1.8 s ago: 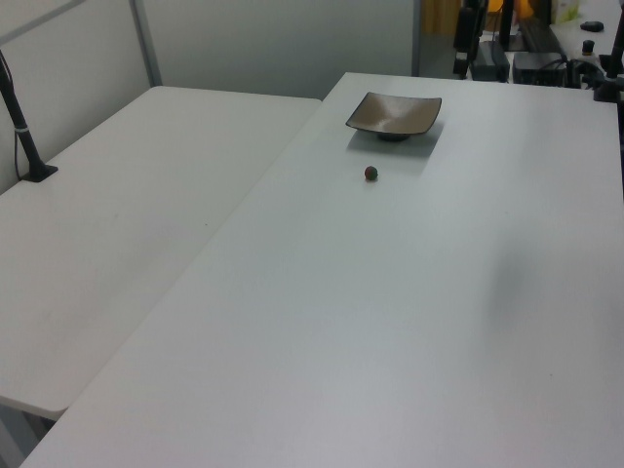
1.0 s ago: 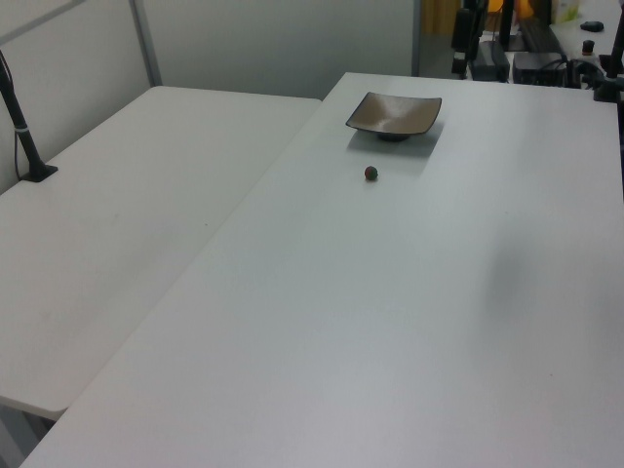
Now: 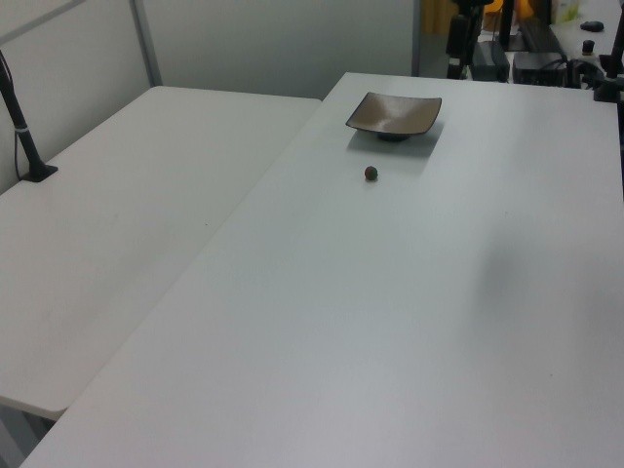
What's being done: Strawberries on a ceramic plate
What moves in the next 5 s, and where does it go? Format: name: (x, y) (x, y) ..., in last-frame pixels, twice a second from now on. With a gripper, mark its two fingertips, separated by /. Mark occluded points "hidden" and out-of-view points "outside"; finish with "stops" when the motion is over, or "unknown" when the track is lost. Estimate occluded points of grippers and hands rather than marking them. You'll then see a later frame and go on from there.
small dark strawberry: (371, 174) (371, 174) (371, 174) (371, 174) (371, 174) (371, 174) (371, 174) (371, 174) (371, 174) (371, 171) (370, 149)
gripper: (465, 65)/(454, 79) (447, 72)/(435, 85) (428, 83)/(418, 98) (401, 102)/(389, 118) (392, 108)/(378, 125) (397, 117)/(382, 135) (389, 143)/(374, 162) (380, 156)/(366, 174) (376, 165)/(368, 177) (373, 167)/(369, 175) (369, 153)/(364, 160)

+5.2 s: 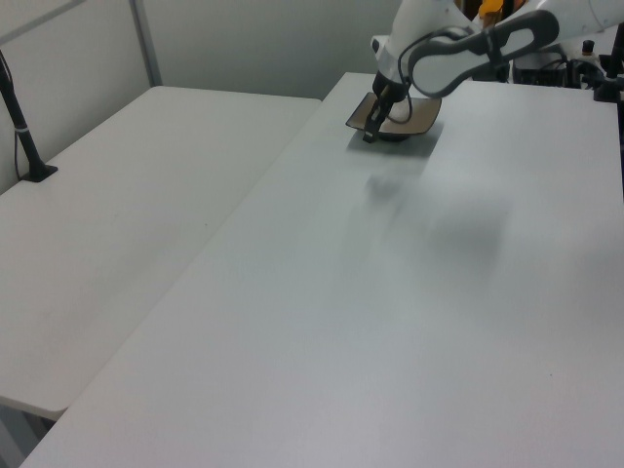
small dark strawberry: (370, 136) (389, 112) (407, 96) (411, 95) (407, 106) (397, 117) stops
gripper: (372, 134)/(368, 141) (391, 110)/(387, 116) (411, 92)/(409, 98) (412, 92)/(410, 99) (409, 102)/(406, 109) (398, 111)/(395, 119) (397, 91)/(389, 112) (417, 63)/(410, 81) (464, 29)/(457, 41) (482, 22)/(474, 31) (481, 51)/(475, 64)

